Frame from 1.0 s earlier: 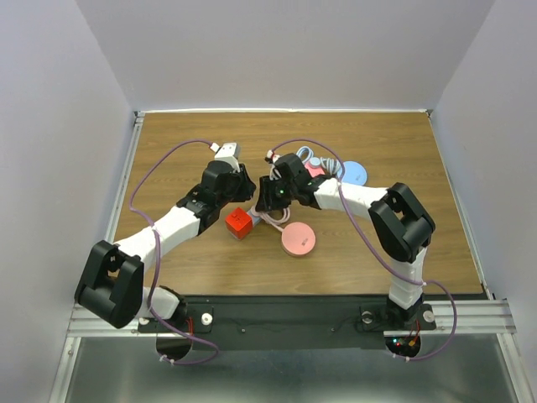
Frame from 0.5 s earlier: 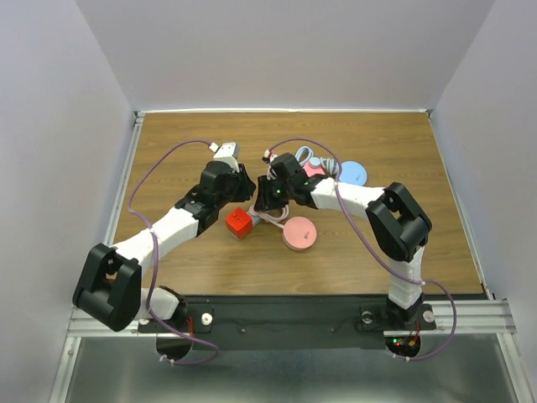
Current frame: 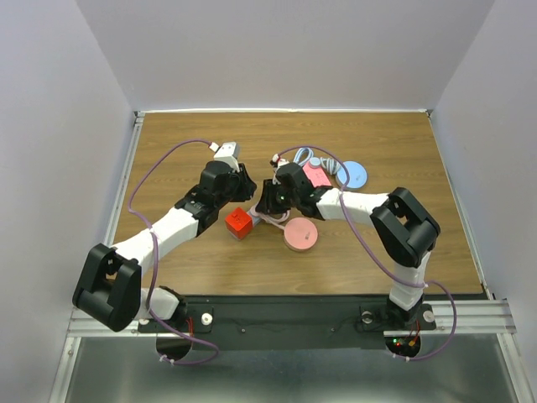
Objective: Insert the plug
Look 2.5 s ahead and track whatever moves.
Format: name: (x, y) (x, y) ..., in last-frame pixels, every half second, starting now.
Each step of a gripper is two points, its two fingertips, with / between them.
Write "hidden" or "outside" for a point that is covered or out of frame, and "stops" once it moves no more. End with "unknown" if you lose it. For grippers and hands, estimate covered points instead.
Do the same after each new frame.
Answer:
robot's left gripper: (250, 185)/(256, 185) (250, 186)/(256, 186) (243, 182)/(252, 182) (215, 162)/(238, 158) (185, 162)/(214, 156) (174, 160)/(204, 153)
robot's right gripper: (259, 211)/(265, 210) (260, 212)/(265, 212) (257, 217)/(275, 213) (274, 183)/(299, 178) (341, 170)/(368, 175) (365, 169)/(393, 177)

